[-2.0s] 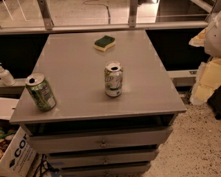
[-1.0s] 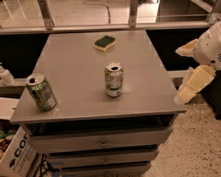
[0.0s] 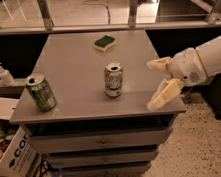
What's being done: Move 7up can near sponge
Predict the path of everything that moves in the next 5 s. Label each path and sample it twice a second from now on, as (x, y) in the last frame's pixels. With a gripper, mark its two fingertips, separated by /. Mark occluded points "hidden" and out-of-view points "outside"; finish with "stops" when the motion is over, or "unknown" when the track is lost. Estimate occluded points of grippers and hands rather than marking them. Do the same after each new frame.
white 7up can: (114, 79) (114, 79) (114, 79) (114, 79) (114, 79) (114, 79) (114, 79) (115, 79) (118, 77) (131, 70) (150, 58)
robot gripper: (150, 108)/(148, 64) (144, 108)/(142, 65) (142, 109)/(140, 66) (138, 108)/(138, 66) (127, 105)/(130, 64) (116, 101)/(123, 62) (109, 100)/(118, 62) (107, 93)/(116, 66) (111, 86)/(117, 71) (124, 77)/(129, 64) (142, 64)/(147, 54)

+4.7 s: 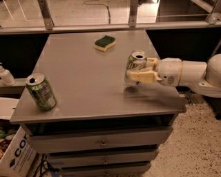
white 7up can: (136, 68) (149, 58) (148, 56) (141, 50) (133, 45) (122, 41) (111, 37) (109, 38) (108, 39) stops
robot gripper: (128, 74)/(133, 62) (141, 63)/(146, 53) (140, 62)/(145, 52) (133, 55)/(138, 45) (125, 50)/(131, 40) (115, 45)/(120, 37) (104, 40)/(109, 34) (102, 40)/(108, 34) (101, 41)/(106, 35) (100, 43)/(108, 34) (99, 45)/(109, 33)

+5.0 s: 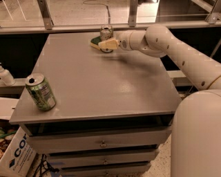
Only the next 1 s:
robot gripper: (99, 45)/(109, 33) (102, 49)/(119, 34) (110, 51)/(131, 36)

